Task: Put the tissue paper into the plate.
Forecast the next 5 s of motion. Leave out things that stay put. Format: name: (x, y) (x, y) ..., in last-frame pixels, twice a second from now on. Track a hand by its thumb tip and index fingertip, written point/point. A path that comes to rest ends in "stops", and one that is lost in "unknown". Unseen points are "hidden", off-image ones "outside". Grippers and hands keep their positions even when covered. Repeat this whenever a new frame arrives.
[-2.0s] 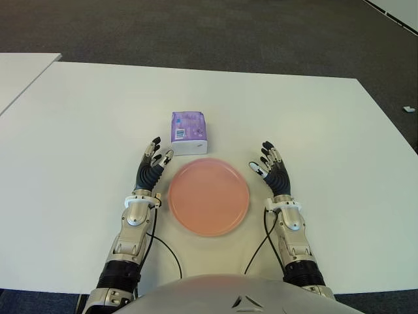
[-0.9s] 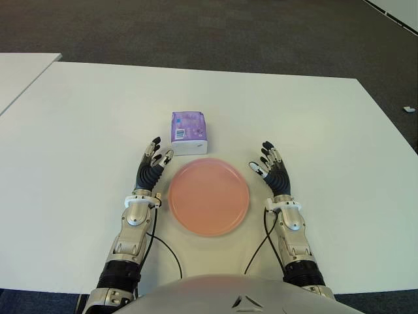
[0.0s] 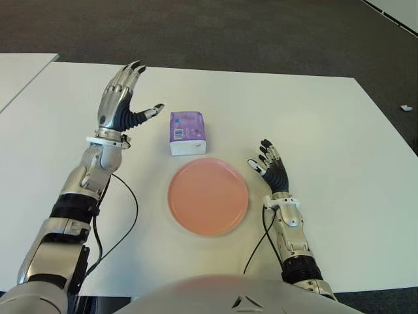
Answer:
left robot hand: (163, 105)/(145, 67) (175, 112)/(163, 61) (187, 122)/(191, 75) (189, 144)/(201, 103) (186, 152)/(200, 114) (187, 156)/(200, 120) (187, 152)/(198, 116) (186, 148)/(196, 112) (186, 145)/(194, 109) stops

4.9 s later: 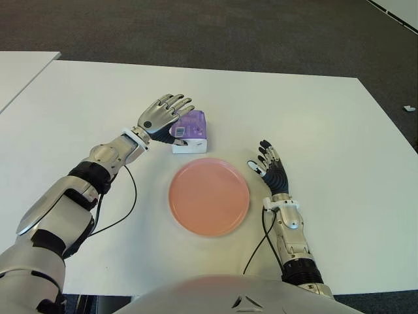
left robot hand: (187, 144)/(195, 107) (189, 148)/(197, 113) (189, 152)/(198, 117) (190, 152)/(198, 118) (190, 153)/(197, 120) (191, 151)/(197, 118) (191, 148)/(198, 115) (191, 147)/(197, 117) (190, 147)/(197, 122) (193, 147)/(197, 122) (194, 147)/(197, 122)

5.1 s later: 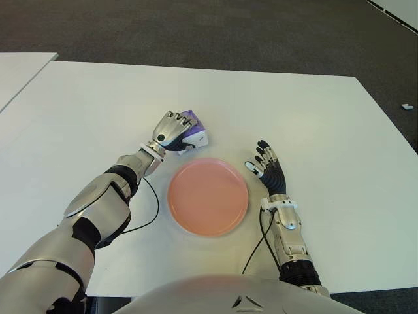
purple tissue pack: (187, 132) (186, 132) (179, 111) (189, 96) (205, 121) (214, 154) (211, 172) (207, 177) (207, 180) (208, 183) (208, 184)
left robot hand: (195, 147)/(197, 122) (194, 147)/(197, 121) (189, 123)/(183, 94) (199, 111)/(188, 75) (212, 140)/(207, 100) (218, 175)/(224, 137) (213, 193)/(228, 159) (208, 197)/(225, 166) (209, 202)/(231, 166) (210, 208)/(236, 166) (209, 207)/(236, 162)

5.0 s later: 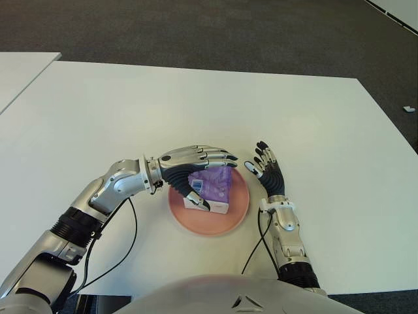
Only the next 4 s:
left robot hand: (210, 210)/(237, 166) (198, 166)/(220, 118) (184, 132)/(194, 88) (166, 124)/(160, 98) (165, 132)/(152, 111) (171, 146)/(156, 125) (172, 155)/(157, 134) (169, 154)/(153, 135) (167, 152)/(151, 134)

